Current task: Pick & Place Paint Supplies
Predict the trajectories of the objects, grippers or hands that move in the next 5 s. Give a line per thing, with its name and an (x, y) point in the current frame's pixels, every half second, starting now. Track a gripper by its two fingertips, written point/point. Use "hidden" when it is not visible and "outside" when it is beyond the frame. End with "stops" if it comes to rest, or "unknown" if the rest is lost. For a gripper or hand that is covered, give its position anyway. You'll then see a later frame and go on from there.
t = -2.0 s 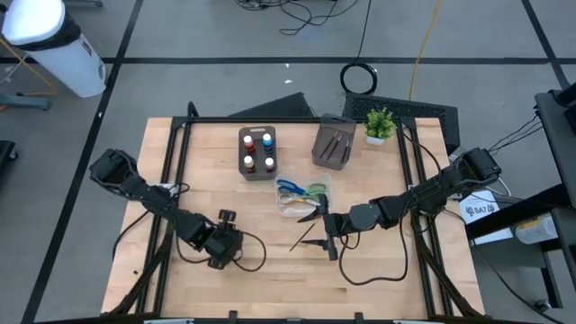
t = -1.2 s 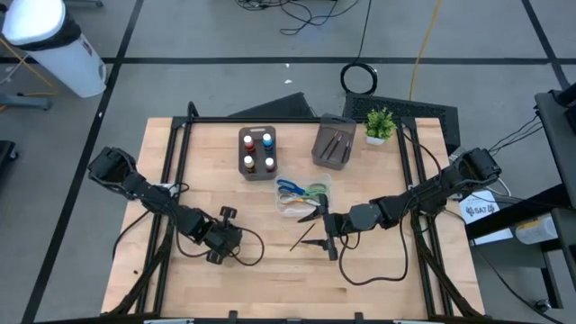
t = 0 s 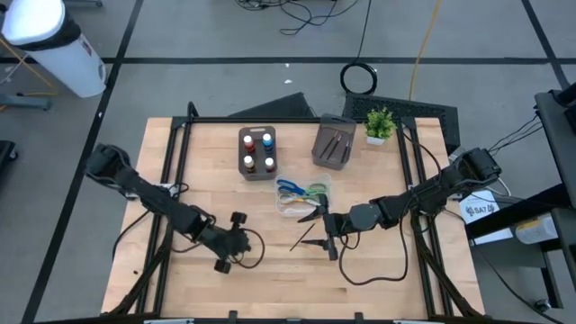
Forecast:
thin black paintbrush: (302, 237) hidden hidden hidden (302, 237) (302, 237) (302, 237) (302, 237) (302, 237) (302, 237) (290, 219)
thin dark paintbrush: hidden hidden hidden (270, 242) (285, 225) (313, 179) (321, 167) (329, 154) (335, 144) stops
robot's left gripper: (250, 248)/(250, 248) (270, 248)/(270, 248) (272, 246)/(272, 246) (272, 246)/(272, 246) (266, 227)/(266, 233) (268, 224)/(267, 229) (273, 205)/(274, 211) (275, 195)/(276, 200) (289, 218)/(289, 223) (304, 239)/(304, 249) (304, 235)/(304, 244)
robot's right gripper: (299, 240)/(297, 222) (294, 240)/(292, 222) (265, 247)/(263, 229) (260, 245)/(259, 240) (273, 228)/(273, 227) (310, 168)/(310, 168) (334, 133)/(335, 132) (330, 136)/(338, 130) (318, 157)/(323, 144) (322, 210)/(321, 192) (324, 232)/(323, 213)

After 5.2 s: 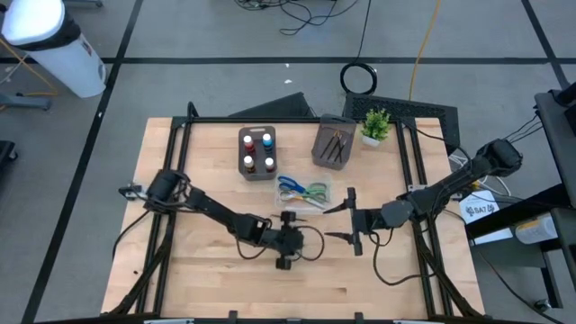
thin black paintbrush: (290, 219) (291, 207) (291, 204) (289, 213) (288, 217) (288, 218) (288, 218) (288, 218) (289, 218) (292, 223) (304, 214)
robot's left gripper: (303, 238)/(303, 245) (299, 217)/(299, 224) (297, 217)/(297, 224) (298, 221)/(297, 228) (296, 230)/(296, 231) (290, 225)/(290, 227) stops
robot's right gripper: (324, 231)/(323, 213) (324, 231)/(323, 213) (324, 232)/(323, 213) (324, 231)/(323, 213) (315, 242)/(315, 226) (313, 233)/(316, 219) (314, 226)/(317, 215) (317, 222)/(318, 218) (323, 221)/(323, 221) (318, 226)/(318, 226) (315, 226)/(315, 226)

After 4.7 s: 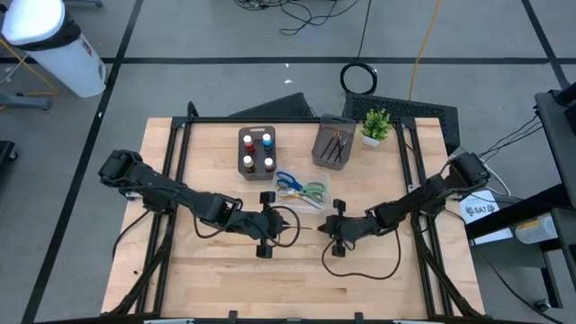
thin black paintbrush: (293, 227) (311, 206) (327, 173) (342, 140) (333, 147) stops
robot's left gripper: (290, 224)/(290, 227) (290, 224)/(290, 227) (290, 225)/(290, 227) (290, 225)/(289, 227) (290, 224)/(290, 227) (244, 210)/(243, 213) (230, 192)/(230, 195) (219, 182)/(219, 184) (218, 186)/(218, 189) stops
robot's right gripper: (316, 229)/(316, 229) (318, 212)/(318, 212) (343, 170)/(343, 170) (350, 147)/(350, 147) (344, 143)/(349, 141) (342, 185)/(343, 177) (361, 178)/(363, 171) (370, 173)/(372, 165) (366, 175)/(368, 166) (361, 179)/(364, 171) (361, 179)/(364, 171)

